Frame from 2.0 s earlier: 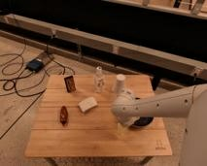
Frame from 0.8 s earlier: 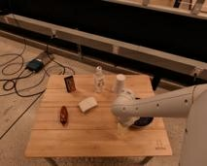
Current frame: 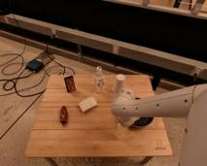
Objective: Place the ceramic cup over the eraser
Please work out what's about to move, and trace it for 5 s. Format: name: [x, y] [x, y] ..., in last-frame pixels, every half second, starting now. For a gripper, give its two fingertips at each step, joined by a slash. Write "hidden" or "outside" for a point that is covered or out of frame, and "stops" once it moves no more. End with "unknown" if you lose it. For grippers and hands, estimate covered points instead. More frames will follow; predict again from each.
robot's right gripper: [121, 135]/[135, 119] [118, 125]/[131, 108] [116, 110]/[127, 93] [116, 100]/[126, 84] [116, 94]/[126, 79] [115, 90]/[126, 77] [115, 90]/[125, 78] [115, 89]/[123, 79] [118, 86]/[121, 83] [121, 84]/[121, 84] [124, 82]/[124, 81]

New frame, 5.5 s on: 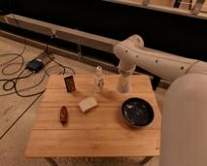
white ceramic cup: [124, 83] [113, 89] [102, 96] [91, 96] [82, 90] [76, 84] [71, 79] [67, 75] [67, 75] [68, 75] [68, 77]
robot's right gripper: [124, 81]/[125, 80] [120, 89]/[120, 88] [102, 95]/[103, 94] [90, 94]/[90, 93] [81, 87]/[81, 86] [75, 81]/[75, 79] [69, 75]/[69, 74] [66, 72]/[66, 70] [65, 73]/[65, 71] [66, 73]/[66, 72] [66, 75]/[66, 73]

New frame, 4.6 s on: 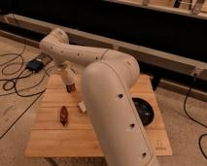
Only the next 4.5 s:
white ceramic cup: [68, 76] [68, 77] [68, 78] [68, 78] [68, 78] [68, 78] [68, 78] [68, 78] [69, 78] [70, 82]
robot's right gripper: [66, 73]/[66, 72] [66, 75]/[66, 74] [66, 76]/[66, 75] [66, 76]/[66, 75] [66, 76]/[66, 75] [66, 76]/[66, 75] [66, 77]/[66, 74] [66, 82]/[66, 69] stops

